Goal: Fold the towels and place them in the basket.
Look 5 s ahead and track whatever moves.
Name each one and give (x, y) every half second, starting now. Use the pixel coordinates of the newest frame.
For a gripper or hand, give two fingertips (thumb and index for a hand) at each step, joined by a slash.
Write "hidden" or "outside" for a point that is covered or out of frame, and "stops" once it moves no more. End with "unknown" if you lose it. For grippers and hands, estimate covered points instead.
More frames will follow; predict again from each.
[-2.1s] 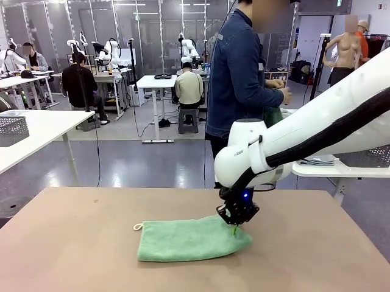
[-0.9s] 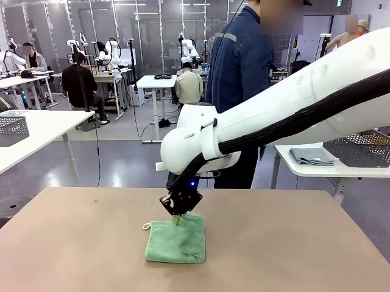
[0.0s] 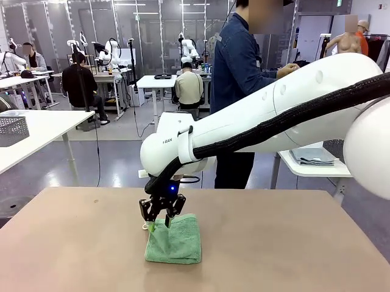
hand on the left: (296, 65)/(300, 69) outside outside outside outside outside (313, 128)/(315, 134) outside outside (261, 155)/(259, 162) (260, 157)/(257, 164)
robot's right gripper: (171, 223)/(147, 228) (173, 219)/(148, 223) (172, 219)/(148, 224) (172, 219)/(148, 223) (172, 219)/(147, 223) (196, 212)/(172, 213) (223, 227)/(203, 217) (214, 238)/(197, 223) (205, 241)/(188, 226) (197, 243)/(181, 228) (179, 237)/(177, 234)

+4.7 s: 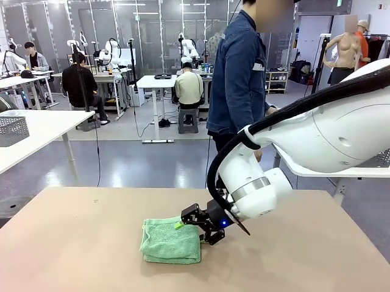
green towel: (172, 240) (167, 239) (161, 239) (158, 239) (158, 237) (200, 234) (256, 232) (290, 234) (313, 235) (317, 240) (317, 240)
stack of green towels: hidden hidden hidden hidden hidden hidden (283, 117) (287, 124) (296, 137) (310, 150) (311, 152)
hand on the left: (261, 155)/(259, 162) (258, 158)/(255, 165) (255, 160)/(252, 168) (253, 161)/(249, 169) (255, 157)/(250, 165) outside (276, 125)/(275, 133) (287, 127)/(288, 134) (300, 133)/(303, 139) (319, 150)/(323, 156) (314, 151)/(319, 158)
hand on the right: (277, 110)/(280, 115) outside outside outside outside outside (279, 105)/(285, 105) (281, 112)/(286, 114) (286, 119)/(291, 124) (303, 135)/(308, 141) (283, 127)/(286, 132)
robot's right gripper: (191, 242)/(177, 229) (181, 239)/(174, 232) (176, 237)/(174, 236) (175, 237)/(174, 235) (175, 234)/(174, 233) (210, 227)/(209, 226) (267, 226)/(265, 225) (312, 230)/(310, 229) (338, 232)/(324, 228) (344, 226)/(325, 221) (353, 215)/(323, 208)

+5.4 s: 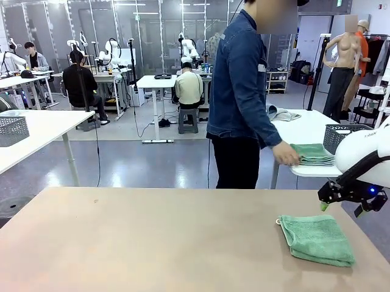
light blue towel: (269, 113) (269, 112) (269, 112) (269, 112) (269, 105) (278, 93) (283, 107) (242, 134) (224, 153) (208, 163) (192, 183)
hand on the left: (297, 156)/(298, 164) (241, 160)/(243, 166) (246, 161)/(248, 166) (253, 160)/(257, 163) (232, 169)/(237, 172) (236, 159)/(238, 164) (255, 103)/(261, 110) (241, 107)/(242, 113) (214, 125)/(214, 131) (179, 138)/(179, 144) (153, 157)/(152, 164)
hand on the right: outside (264, 110)/(266, 112) (264, 110)/(266, 112) (266, 107)/(269, 109) (267, 94)/(270, 97) (277, 72)/(282, 71) (282, 69)/(288, 70) (251, 101)/(251, 107) (242, 132)/(240, 138) (237, 145)/(235, 152) (230, 159)/(228, 168)
robot's right gripper: (354, 215)/(324, 208) (354, 215)/(324, 208) (354, 215)/(324, 208) (361, 201)/(329, 195) outside/(375, 149) outside stops

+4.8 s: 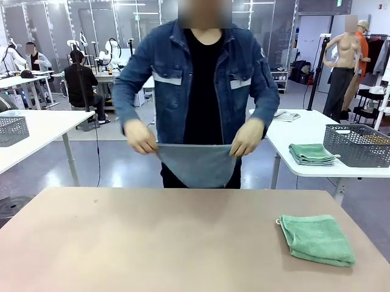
light blue towel: (197, 165) (186, 208) (174, 251) (174, 240) stops
hand on the left: (157, 145)/(155, 151) (147, 176)/(147, 183) (138, 206)/(138, 215) (149, 193)/(149, 201) (178, 175)/(177, 182) (225, 156)/(225, 163) (246, 148)/(246, 155) outside outside outside outside
hand on the right: (233, 146)/(230, 155) (226, 178)/(225, 189) (220, 210)/(220, 223) (228, 196)/(232, 205) (245, 174)/(256, 179) (239, 152)/(248, 154) (243, 137)/(249, 140) outside outside outside outside
robot's left gripper: outside outside outside outside outside outside (3, 127)/(6, 104) (23, 173)/(42, 139) (52, 229)/(66, 192) (52, 237)/(67, 201) (55, 243)/(70, 207)
robot's right gripper: outside outside outside outside outside outside outside/(368, 154) (307, 160)/(306, 201) (262, 212)/(266, 253) (258, 220)/(261, 260) (258, 221)/(260, 261)

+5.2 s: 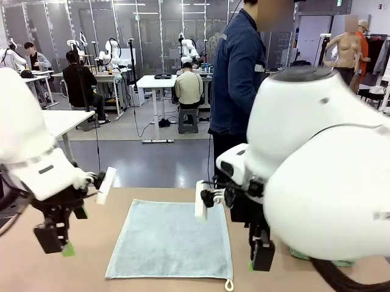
light grey towel: hidden hidden hidden (272, 119) (301, 112) (317, 112) (297, 131) (294, 131) (292, 130) (294, 129) (296, 130)
hand on the left: outside outside outside (282, 111)/(282, 119) (306, 102)/(305, 109) (317, 104)/(315, 111) (289, 130)/(288, 138) (287, 128)/(285, 136) (301, 123)/(299, 130) (314, 123)/(311, 131) (318, 127)/(315, 134)
hand on the right: outside outside outside (271, 94)/(274, 97) (286, 87)/(290, 91) (298, 82)/(303, 86) outside outside outside outside outside
robot's left gripper: (67, 252)/(82, 218) (96, 263)/(106, 231) (107, 278)/(114, 247) (108, 283)/(115, 254) (105, 287)/(112, 258) (104, 291)/(111, 262) (107, 288)/(111, 267) (110, 278)/(111, 273) (111, 279)/(111, 276) (111, 278)/(111, 278) (114, 274)/(114, 274)
robot's right gripper: (252, 227)/(255, 268) (238, 251)/(241, 289) (227, 256)/(230, 290) (228, 262)/outside (229, 266)/outside (228, 268)/outside (229, 270)/outside (230, 278)/outside (228, 279)/(228, 280) (228, 275)/(228, 278) (226, 273)/(226, 275)

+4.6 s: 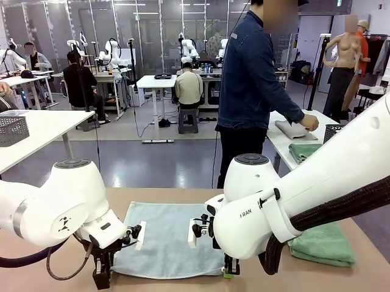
light blue towel: (172, 240) (171, 243) (166, 249) stops
robot's left gripper: (112, 277)/(112, 277) (113, 273)/(113, 273) (92, 267)/(92, 267) (96, 255)/(96, 255) (107, 236)/(107, 236) (110, 234)/(110, 234) (114, 237)/(114, 236) (115, 234)/(117, 221) (110, 226)/(114, 211) (106, 229)/(111, 212) (106, 229)/(111, 212)
robot's right gripper: (228, 275)/(228, 278) (225, 272)/(225, 275) (226, 256)/(226, 258) (223, 237)/(223, 240) (219, 227)/(219, 229) (219, 223)/(219, 224) (219, 229)/(218, 231) (217, 217)/(214, 231) (218, 208)/(215, 226) stops

